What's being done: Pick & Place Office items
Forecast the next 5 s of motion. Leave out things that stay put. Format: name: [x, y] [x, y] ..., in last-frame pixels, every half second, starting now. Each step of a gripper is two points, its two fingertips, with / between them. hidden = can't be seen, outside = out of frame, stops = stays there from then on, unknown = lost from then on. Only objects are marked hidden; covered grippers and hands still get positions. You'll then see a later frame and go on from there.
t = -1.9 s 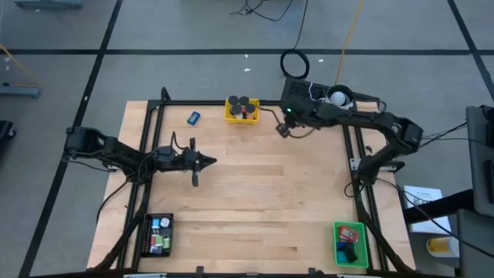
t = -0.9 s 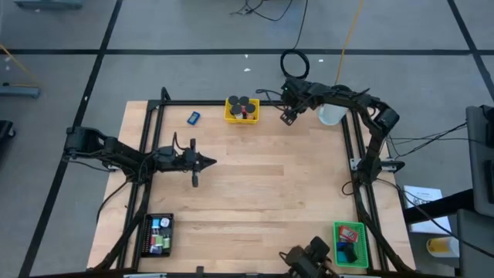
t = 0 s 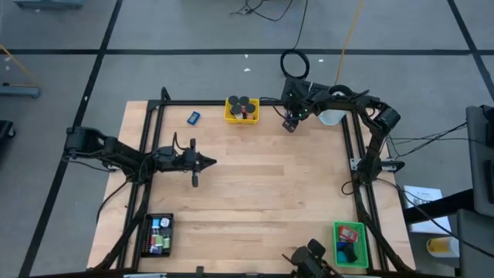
purple thread spool: hidden [283, 117] [279, 118] [278, 117] [276, 119] [246, 158] [229, 182] [224, 190] stops
robot's left gripper: [217, 161]/[217, 162] [217, 161]/[217, 162] [217, 162]/[217, 162] [217, 162]/[217, 162] [217, 162]/[217, 162] [217, 161]/[217, 163] [217, 161]/[217, 163] [217, 161]/[217, 163] [217, 163]/[217, 164] [227, 167]/[227, 169] [226, 172]/[227, 174]
robot's right gripper: [288, 120]/[294, 114] [282, 120]/[287, 114] [279, 124]/[282, 118] [280, 121]/[280, 119] [277, 122]/[278, 120] [253, 160]/[253, 157] [228, 184]/[228, 181] [230, 191]/[230, 187] [237, 185]/[236, 178] [264, 171]/[264, 170] [270, 168]/[270, 168]

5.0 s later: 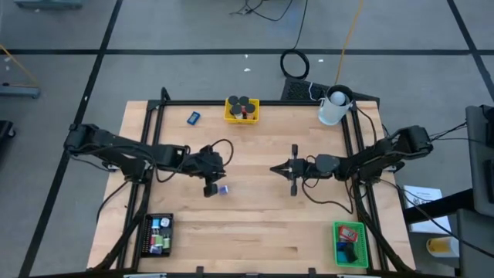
purple thread spool: [223, 190] [223, 190] [224, 189] [228, 187] [223, 188] [212, 191] [181, 211] [159, 227] [161, 231] hidden [161, 231]
robot's left gripper: [226, 172]/[227, 174] [226, 177]/[227, 180] [215, 175]/[217, 184] [220, 178]/[223, 194] [223, 180]/[226, 193] [220, 186]/[221, 192] [174, 211]/[175, 218] [155, 226]/[156, 234] [156, 223]/[158, 236] [187, 197]/[188, 204] [204, 153]/[204, 153]

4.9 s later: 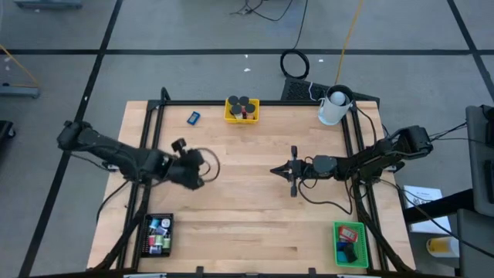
small blue box: [194, 118] [194, 118] [194, 118] [194, 118] hidden hidden hidden hidden hidden hidden [239, 165]
robot's left gripper: [203, 160]/[203, 160] [199, 131]/[199, 132] [188, 118]/[194, 122] [186, 116]/[196, 122] [190, 115]/[199, 121] [191, 119]/[198, 124] [193, 124]/[198, 129] [195, 124]/[202, 131] [195, 130]/[199, 135] [202, 140]/[204, 146] [235, 163]/[237, 169]

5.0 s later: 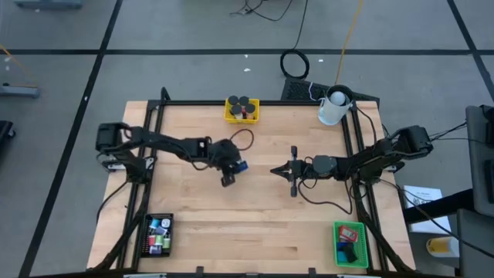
small blue box: [241, 167] [264, 173] [265, 175] [265, 175] [265, 175] hidden hidden [265, 175] [267, 175] hidden hidden
robot's left gripper: [237, 164]/[238, 171] [260, 170]/[261, 177] [259, 170]/[259, 181] [252, 164]/[252, 172] [236, 168]/[236, 169] [231, 167]/[231, 168] stops
robot's right gripper: [270, 170]/[270, 170] [271, 171]/[271, 171] [271, 171]/[271, 171] [271, 171]/[271, 171] [267, 173]/[268, 172] [266, 176]/[268, 167] [263, 182]/[263, 169] [265, 181]/[266, 170] [269, 179]/[270, 173] [300, 205]/[301, 197] [339, 233]/[344, 226]

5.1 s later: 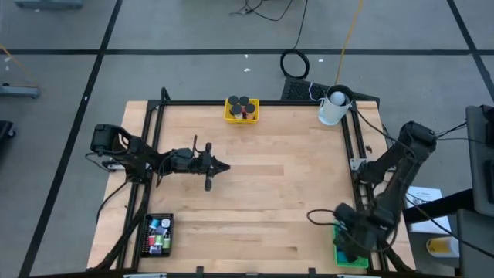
robot's left gripper: [230, 167]/[230, 168] [230, 167]/[230, 168] [230, 167]/[230, 169] [230, 167]/[230, 169] [230, 163]/[230, 165] [217, 159]/[217, 160] [214, 154]/[214, 155] [212, 152]/[212, 154] [208, 148]/[208, 149] [204, 143]/[204, 145] [197, 139]/[197, 141]
robot's right gripper: [344, 236]/[349, 230] [356, 246]/[363, 241] [354, 253]/[362, 248] [354, 254]/[364, 247] [338, 227]/[339, 226] [278, 190]/[278, 190] [288, 170]/[288, 170] [300, 164]/[300, 164] [301, 158]/[301, 158] [304, 153]/[304, 153] [306, 148]/[306, 148]

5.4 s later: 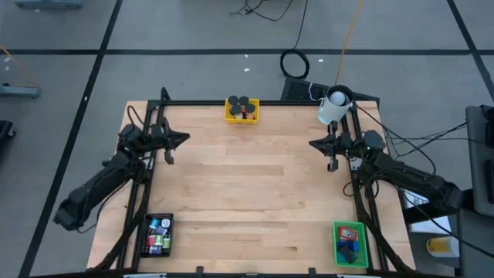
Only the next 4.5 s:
robot's left gripper: [190, 135]/[191, 137] [187, 132]/[187, 133] [184, 128]/[184, 129] [179, 121]/[180, 122] stops
robot's right gripper: [309, 146]/[309, 146] [309, 146]/[309, 146] [311, 143]/[311, 143] [313, 133]/[313, 133] [317, 127]/[317, 127] [316, 135]/[316, 135] stops

